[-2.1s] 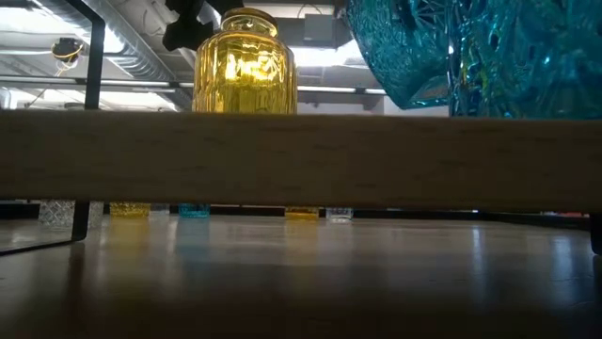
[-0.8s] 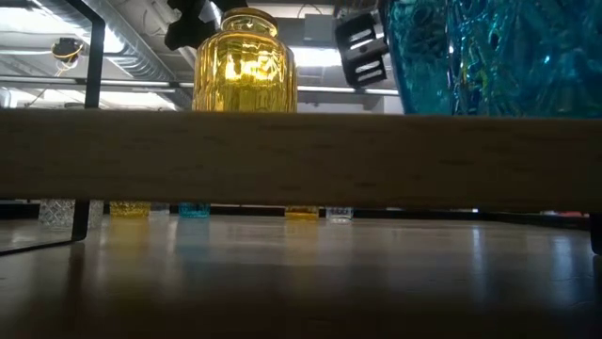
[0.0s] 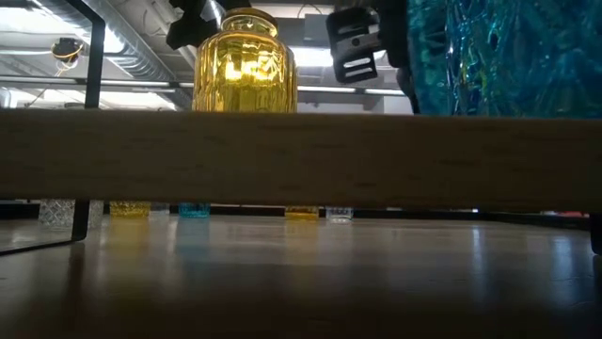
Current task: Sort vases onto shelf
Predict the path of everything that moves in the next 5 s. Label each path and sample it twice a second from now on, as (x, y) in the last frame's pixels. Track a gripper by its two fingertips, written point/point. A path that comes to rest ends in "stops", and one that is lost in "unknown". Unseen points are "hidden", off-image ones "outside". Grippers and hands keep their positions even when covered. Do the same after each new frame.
blue starburst glass vase: (475, 42) (442, 40) (465, 42) (460, 42) (444, 45) (424, 47) (409, 49) (414, 47) (411, 45) (391, 45) (383, 41)
left gripper: (174, 40)/(238, 13) (176, 39)/(241, 12) (179, 38)/(245, 11) stops
right gripper: (416, 33)/(503, 24) (386, 24)/(475, 14) (404, 28)/(494, 19) (403, 32)/(490, 12) (390, 33)/(478, 9) (375, 36)/(463, 12) (363, 37)/(452, 14) (366, 36)/(456, 14) (363, 33)/(452, 14) (343, 38)/(435, 20) (333, 44)/(429, 27)

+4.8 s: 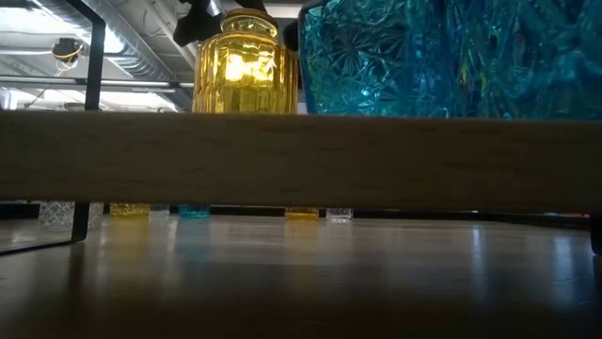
blue starburst glass vase: (376, 45) (392, 36) (401, 35) (410, 33) stops
right gripper: (329, 42)/(423, 24) (339, 47)/(437, 33) (344, 57)/(445, 41) (350, 67)/(453, 49) (354, 56)/(453, 40) outside outside outside outside outside outside

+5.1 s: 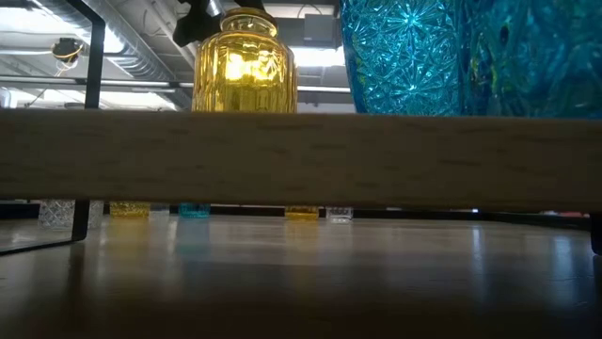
blue starburst glass vase: (414, 33) (414, 33) (414, 33) (418, 33) (432, 35) (447, 36) (450, 36) (451, 36) (442, 33) (448, 33) (450, 33)

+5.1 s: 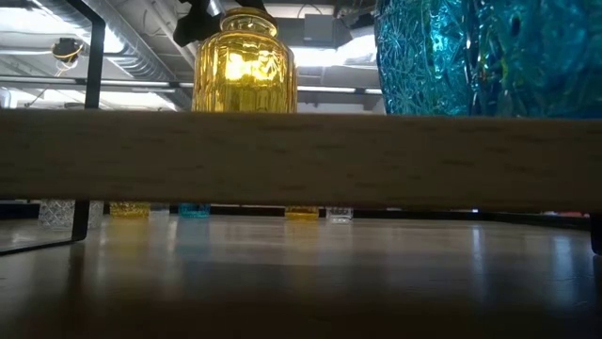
yellow textured glass vase: (130, 179) (130, 179) (130, 179) (130, 179) (130, 179) (130, 179) (130, 179) (130, 179) (130, 179) (134, 166) (158, 103)
left gripper: (181, 37)/(250, 11) (181, 36)/(252, 11) outside outside outside outside (191, 26)/(255, 24) (161, 74)/(214, 73) (130, 122)/(174, 121) (110, 148)/(145, 146) (131, 86)/(165, 75)

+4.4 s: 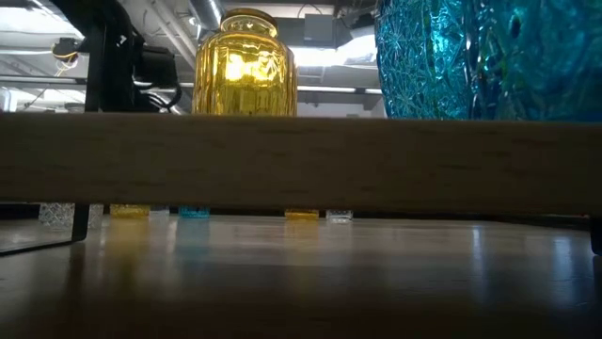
yellow textured glass vase: (130, 179) (153, 115) (177, 52) hidden hidden (138, 7) (221, 20) (165, 33) (147, 40) (140, 40) (139, 40)
left gripper: (105, 160)/(141, 160) (127, 98)/(161, 89) (149, 36)/(181, 19) outside outside outside outside outside outside outside outside

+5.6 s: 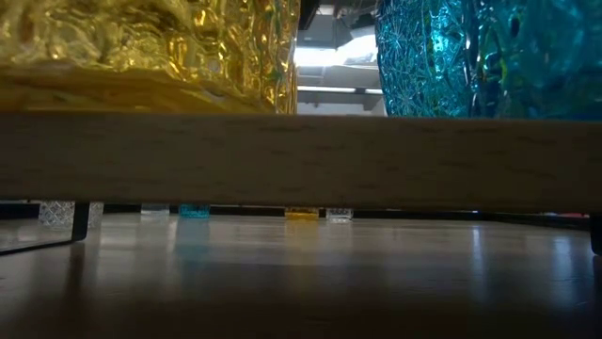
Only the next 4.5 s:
left gripper: outside outside outside outside outside (263, 146)/(310, 146) (272, 157)/(316, 157) (281, 165)/(317, 165) (286, 165)/(312, 165) outside

